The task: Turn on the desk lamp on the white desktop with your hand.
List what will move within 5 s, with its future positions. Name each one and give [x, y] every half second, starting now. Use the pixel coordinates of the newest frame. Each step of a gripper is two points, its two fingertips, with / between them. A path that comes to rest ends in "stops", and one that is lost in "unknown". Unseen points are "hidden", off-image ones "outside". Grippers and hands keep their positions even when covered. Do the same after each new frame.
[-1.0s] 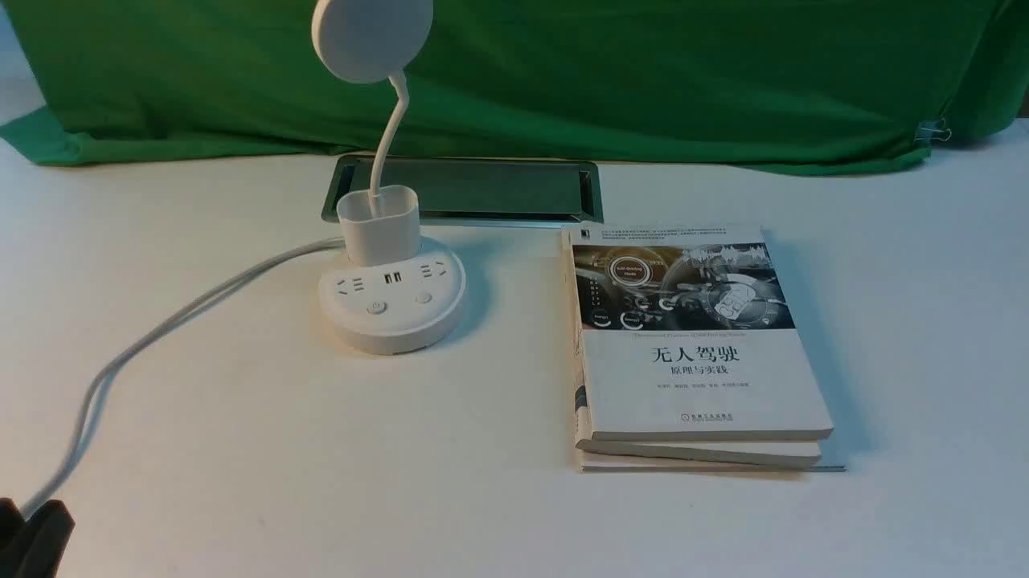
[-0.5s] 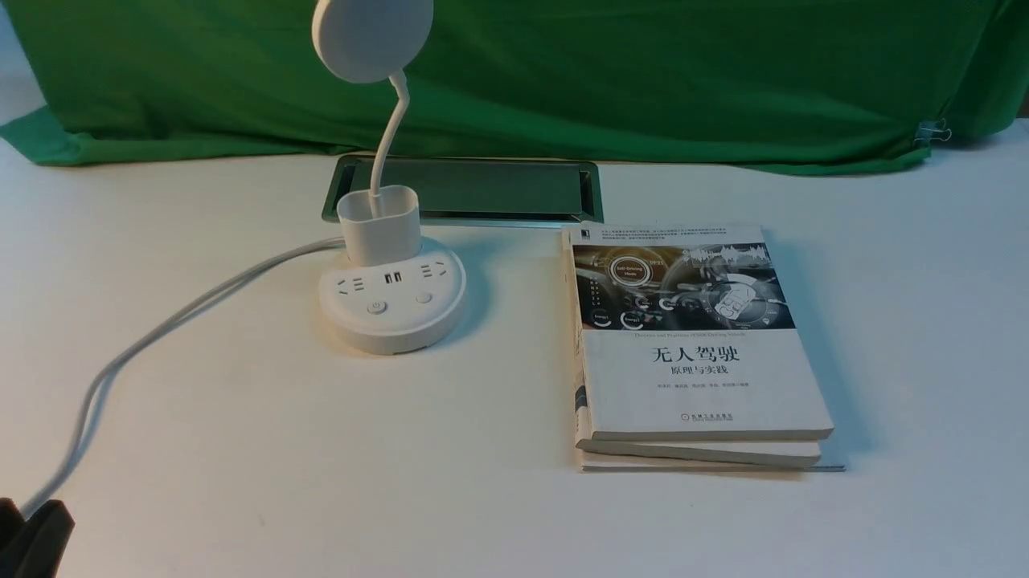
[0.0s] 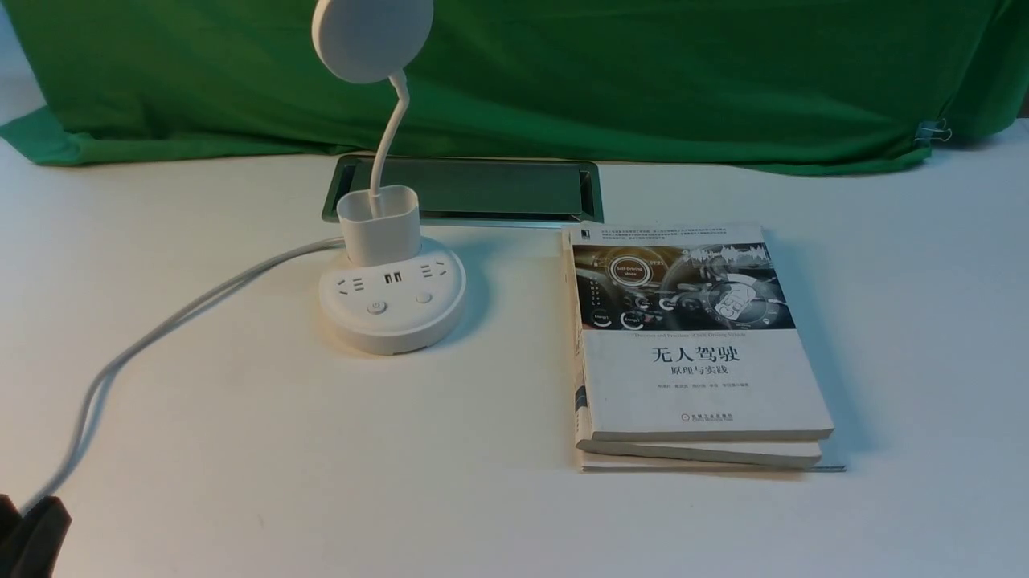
robot's left gripper: [12, 495]/[61, 500] outside outside [149, 335]/[168, 330] [332, 427]/[332, 427] [420, 387]/[420, 387] [442, 267]/[442, 267] [438, 248]/[438, 248] [437, 262]/[438, 262] [437, 273]/[437, 274] [435, 278]/[435, 278]

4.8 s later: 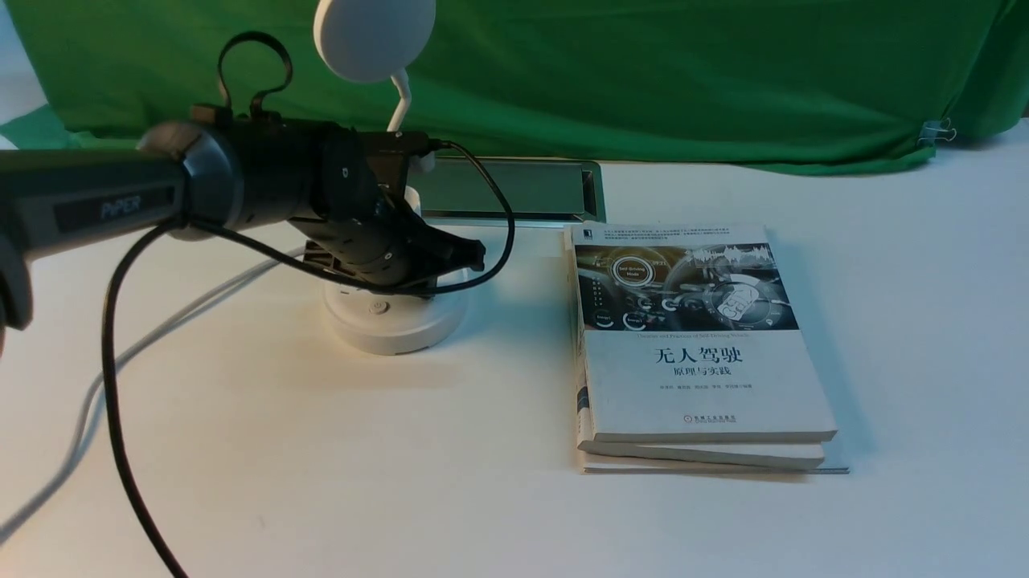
robot's left gripper: [437, 273]/[437, 273] [432, 270]/[433, 270] [419, 259]/[420, 259] [327, 292]/[328, 293] [48, 300]/[49, 301] outside outside [31, 513]/[32, 513] [27, 505]/[29, 505] stops

